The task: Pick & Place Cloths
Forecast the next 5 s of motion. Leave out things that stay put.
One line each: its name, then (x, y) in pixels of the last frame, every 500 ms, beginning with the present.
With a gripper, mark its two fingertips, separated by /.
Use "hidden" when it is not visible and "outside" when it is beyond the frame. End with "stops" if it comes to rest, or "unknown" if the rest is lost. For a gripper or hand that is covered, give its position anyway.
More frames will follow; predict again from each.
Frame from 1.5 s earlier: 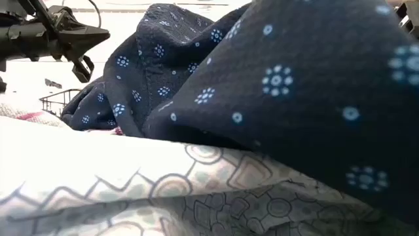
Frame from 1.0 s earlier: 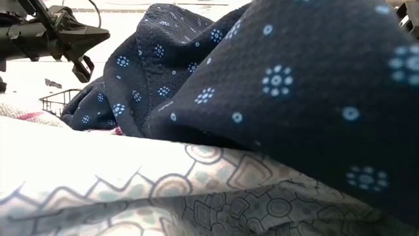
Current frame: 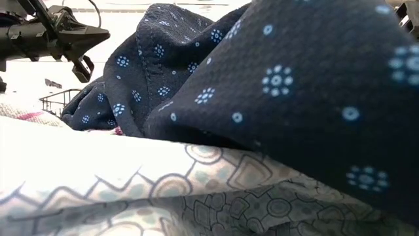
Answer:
robot's left gripper: (110, 37)/(110, 37) (110, 37)/(110, 37) (111, 25)/(111, 25) outside outside outside outside (113, 8)/(113, 7) outside outside outside
robot's right gripper: (322, 62)/(321, 63) (321, 62)/(321, 63) (322, 50)/(321, 51) outside outside outside outside outside outside (346, 1)/(346, 2) outside

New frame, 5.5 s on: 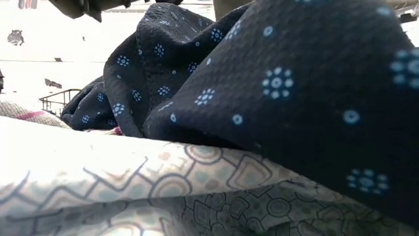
robot's left gripper: outside (198, 3)/outside (198, 7)/outside (199, 16)/outside (205, 35)/(203, 5) outside outside outside outside outside outside

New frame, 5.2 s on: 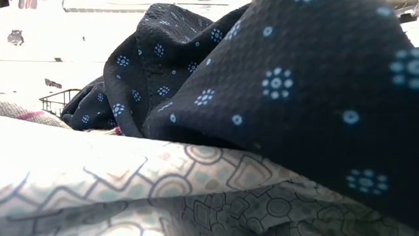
teal and white cloth: hidden hidden hidden hidden hidden hidden hidden (367, 116) (249, 36) (231, 36) (231, 36)
navy floral cloth: (275, 94) (275, 94) (275, 94) (275, 94) (275, 94) (274, 94) (272, 90) (271, 80) (278, 90) stops
robot's left gripper: outside outside outside outside outside outside outside outside outside (183, 9)/outside (204, 11)/outside
robot's right gripper: outside outside outside (296, 59)/(295, 63) (353, 100)/(366, 107) (376, 163)/(384, 162) (340, 93)/(340, 93) outside outside outside outside

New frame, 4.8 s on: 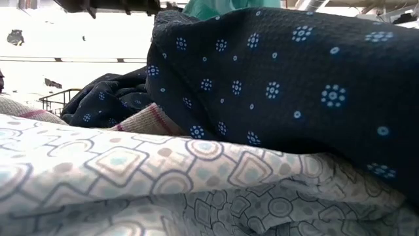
teal and white cloth: (232, 36) (229, 36) (241, 33) (213, 31) (185, 29) (119, 46) (103, 62) (106, 65) (108, 68) (106, 73) (96, 89)
robot's left gripper: (197, 12)/outside (210, 3)/outside outside outside outside (143, 3)/(143, 3) (132, 27)/(132, 27) (119, 17)/(119, 17) (138, 29)/(138, 29) (134, 43)/(134, 43) (117, 87)/(117, 87)

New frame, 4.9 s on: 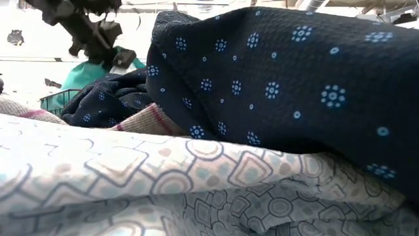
teal and white cloth: (98, 86) (90, 102) (90, 102) (90, 102) (90, 102) (90, 102) (90, 102) (90, 102) (90, 102) (93, 105) (92, 105)
robot's left gripper: (118, 75)/(118, 75) (120, 115)/(120, 115) (128, 91)/(136, 89) (114, 83)/(127, 79) (103, 75)/(118, 69) (70, 73)/(89, 72) (50, 82)/(73, 84) (50, 96)/(75, 94) (54, 108)/(78, 104) (73, 104)/(74, 104) (75, 97)/(76, 97)

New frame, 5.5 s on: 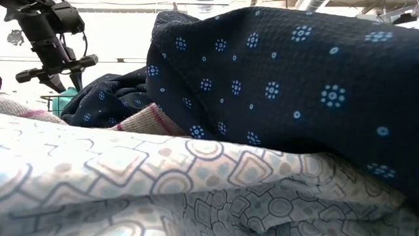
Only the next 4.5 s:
teal and white cloth: (91, 104) (94, 104) (101, 100) hidden hidden hidden hidden hidden hidden hidden
robot's left gripper: (70, 98)/(81, 95) (82, 95)/(83, 95) (107, 88)/(107, 88) (123, 113)/(123, 113) (128, 120)/(128, 120) (119, 143)/(119, 143) (117, 140)/(117, 140) (116, 115)/(119, 115) (121, 88)/(126, 85) (124, 66)/(129, 57)

